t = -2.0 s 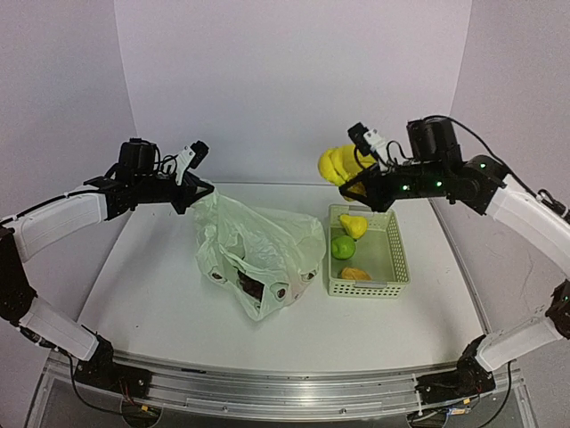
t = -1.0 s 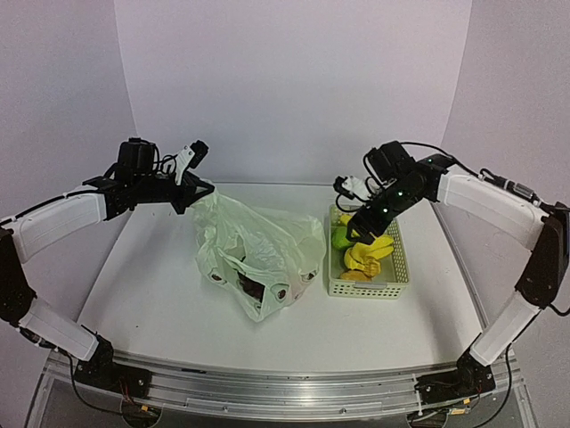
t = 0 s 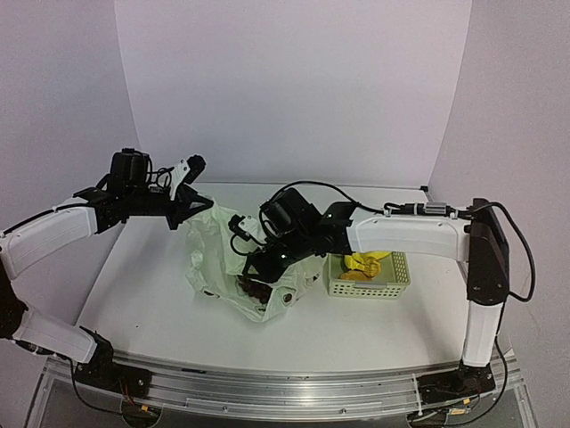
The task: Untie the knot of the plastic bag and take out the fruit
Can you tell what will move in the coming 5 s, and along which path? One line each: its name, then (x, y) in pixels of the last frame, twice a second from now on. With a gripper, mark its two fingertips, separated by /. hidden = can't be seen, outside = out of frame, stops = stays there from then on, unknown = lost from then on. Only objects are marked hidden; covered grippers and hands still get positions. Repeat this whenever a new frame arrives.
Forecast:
dark red grape bunch: (255, 285) (253, 276) (254, 271) (252, 274) (250, 275) (250, 272) (242, 270) (227, 269) (270, 211) (360, 217) (364, 233)
robot's left gripper: (211, 204)/(211, 204) (218, 217)/(218, 217) (230, 230)/(230, 230) (230, 227)/(231, 228) (227, 224)/(227, 224) (229, 222)/(230, 222) (226, 220)/(227, 220) (224, 217)/(224, 217) stops
robot's right gripper: (244, 275)/(252, 267) (263, 259)/(273, 250) (254, 269)/(269, 250) (225, 266)/(236, 256) (237, 269)/(255, 257) (247, 274)/(265, 263) (249, 266)/(251, 265) (230, 253)/(231, 252) (275, 195)/(276, 195) (372, 199)/(373, 199) (360, 219)/(386, 209)

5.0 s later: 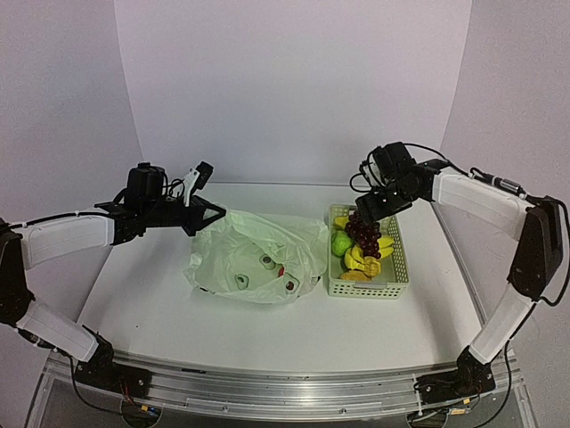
light green plastic bag: (256, 258) (256, 258) (250, 257) (244, 257) (252, 250) (257, 248) (254, 252) (253, 253) (254, 251) (254, 250) (250, 248)
red apple: (290, 273) (290, 273) hidden hidden hidden hidden (283, 255) (285, 251) hidden hidden hidden
yellow mango: hidden hidden hidden (258, 259) (262, 248) (262, 237) stops
robot's left gripper: (223, 212)/(223, 213) (225, 214)/(225, 214) (213, 210)/(214, 211) (207, 228)/(207, 228) (219, 236)/(220, 237) (221, 237)/(222, 237) (221, 234)/(221, 234) (221, 232)/(221, 233) (222, 235)/(223, 235) (222, 233)/(223, 234) (223, 218)/(223, 218)
robot's right gripper: (360, 216)/(386, 205) (253, 231)/(262, 224) (253, 272)/(259, 269) (259, 262)/(273, 253) (262, 249)/(286, 236) (274, 252)/(297, 243) (266, 271)/(287, 258) (268, 232)/(291, 225) (268, 244)/(292, 236) (273, 249)/(288, 242) (259, 248)/(274, 239)

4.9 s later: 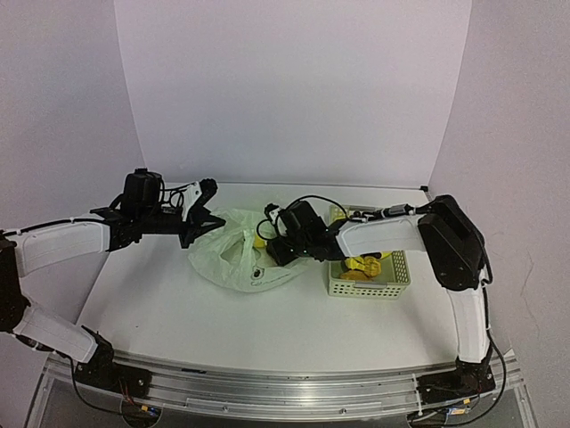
light green plastic bag: (251, 249) (248, 247) (251, 246) (267, 247) (267, 244) (261, 237) (252, 252) (250, 259) (246, 256) stops
red apple: hidden (272, 244) (297, 245) (352, 251) (347, 262) (346, 262) (346, 262) (346, 262) hidden (346, 262) hidden
yellow mango: (265, 241) (266, 235) (269, 236) (281, 243) (273, 235) (269, 236) (257, 243) hidden hidden hidden (253, 244)
robot's left gripper: (223, 222)/(223, 222) (220, 215)/(220, 216) (218, 213)/(219, 214) (237, 213)/(238, 213) (240, 214)/(240, 215) (226, 195)/(227, 195) (220, 213)/(220, 214) (219, 225)/(219, 226) stops
robot's right gripper: (269, 250)/(284, 242) (243, 234)/(255, 227) (286, 245)/(298, 242) (341, 252)/(351, 238) (337, 258)/(353, 231) (326, 224)/(346, 202) (255, 233)/(264, 226) (240, 265)/(246, 259) (230, 291)/(233, 283) (232, 255)/(235, 247) (243, 252)/(245, 241)

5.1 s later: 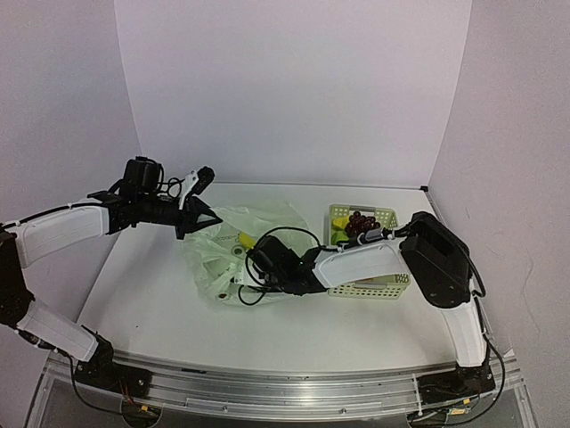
light green plastic bag: (248, 253) (249, 253) (247, 251) (242, 249) (240, 249) (237, 248) (235, 247) (238, 249) stops
yellow mango: (253, 244) (251, 241) (249, 238) (244, 242) (236, 248) (233, 252) (241, 241) (277, 198) (345, 230) (393, 257) (386, 268)
robot's left gripper: (221, 218)/(221, 219) (227, 222)/(227, 222) (229, 213)/(229, 213) (230, 217)/(230, 218) (218, 216)/(218, 216) (211, 217)/(211, 217) (210, 216)/(210, 216) (211, 211)/(211, 212) (211, 215)/(211, 216) stops
robot's right gripper: (265, 274)/(265, 264) (252, 256)/(252, 235) (260, 257)/(260, 230) (256, 258)/(256, 236) (251, 257)/(252, 246) (253, 264)/(255, 251) (255, 258)/(260, 245) (288, 217)/(299, 208) (392, 238)/(404, 241) (386, 260)/(404, 263) (385, 248)/(413, 249)

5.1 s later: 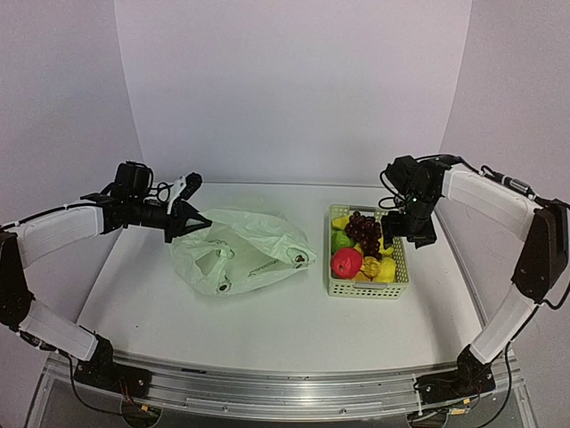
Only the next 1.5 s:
robot's left gripper: (210, 222)/(210, 223) (207, 221)/(210, 239) (181, 197)/(191, 227) (128, 230)/(155, 228)
robot's right gripper: (385, 246)/(414, 246) (405, 232)/(434, 235) (434, 228)/(463, 236) (439, 271)/(468, 273)

